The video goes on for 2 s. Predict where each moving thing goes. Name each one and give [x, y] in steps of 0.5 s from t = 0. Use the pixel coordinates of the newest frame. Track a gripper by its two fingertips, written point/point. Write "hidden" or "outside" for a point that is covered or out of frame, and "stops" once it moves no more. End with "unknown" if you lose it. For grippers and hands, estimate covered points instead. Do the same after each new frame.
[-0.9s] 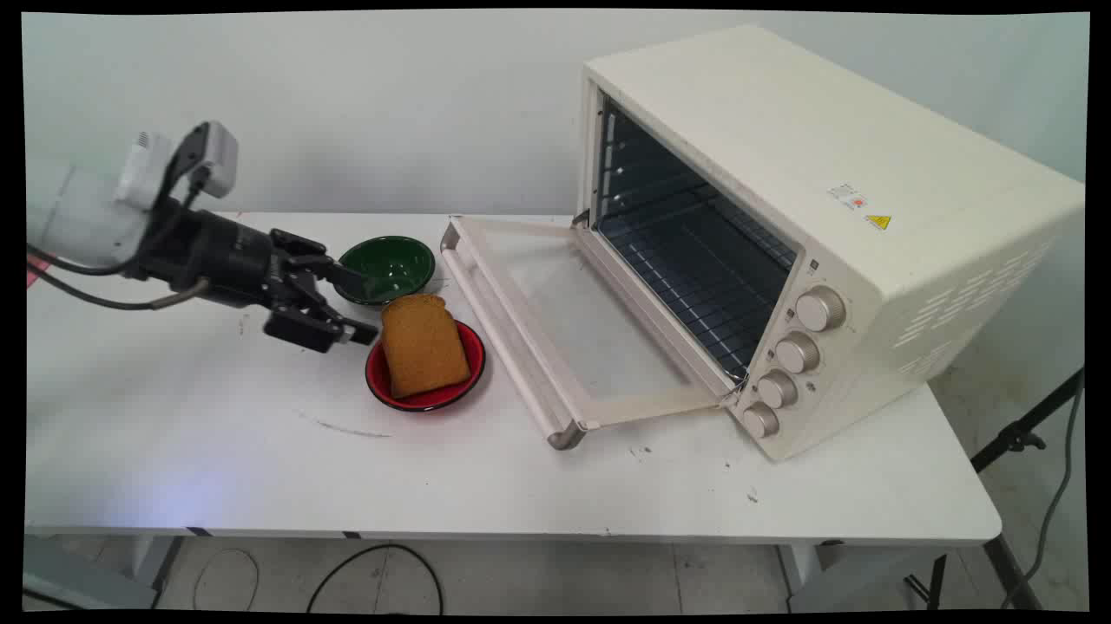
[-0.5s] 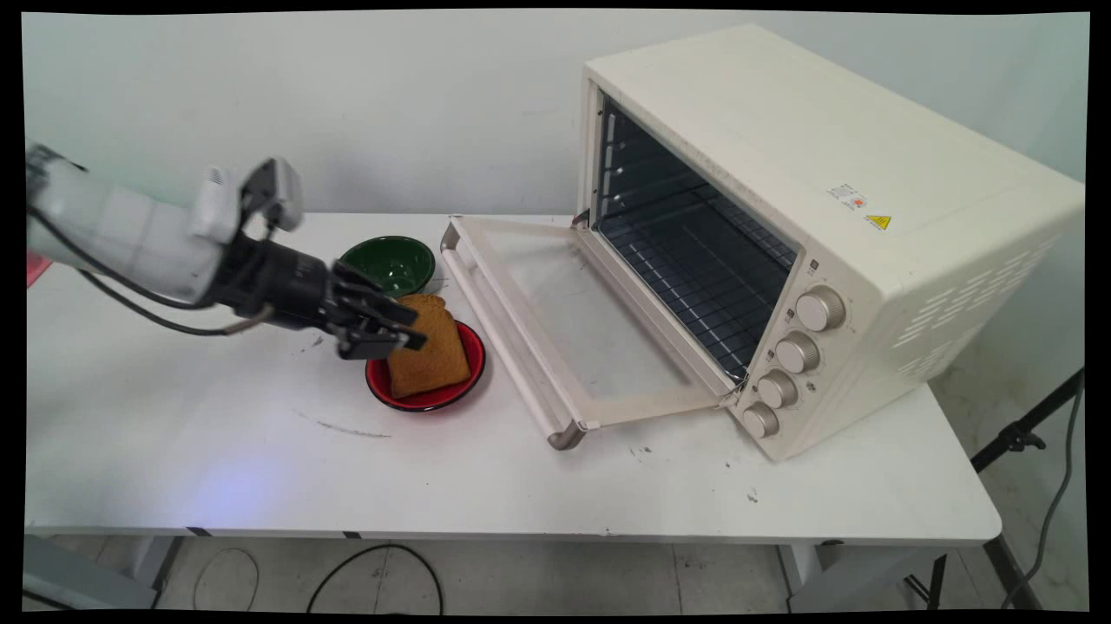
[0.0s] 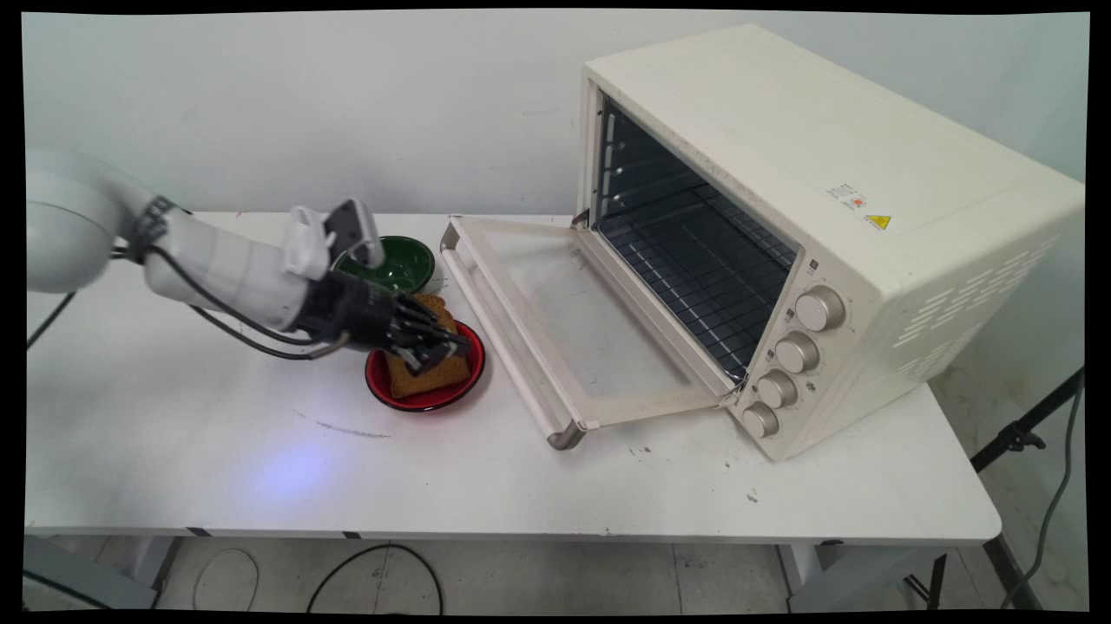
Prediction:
oven door with glass window: [576, 319] [576, 319] [576, 317] [581, 309] [592, 293]
black robot gripper: [469, 350]/[462, 340] [496, 360]/[493, 353] [523, 355]/[519, 348] [534, 340]/[529, 333] [550, 315]/[547, 309]

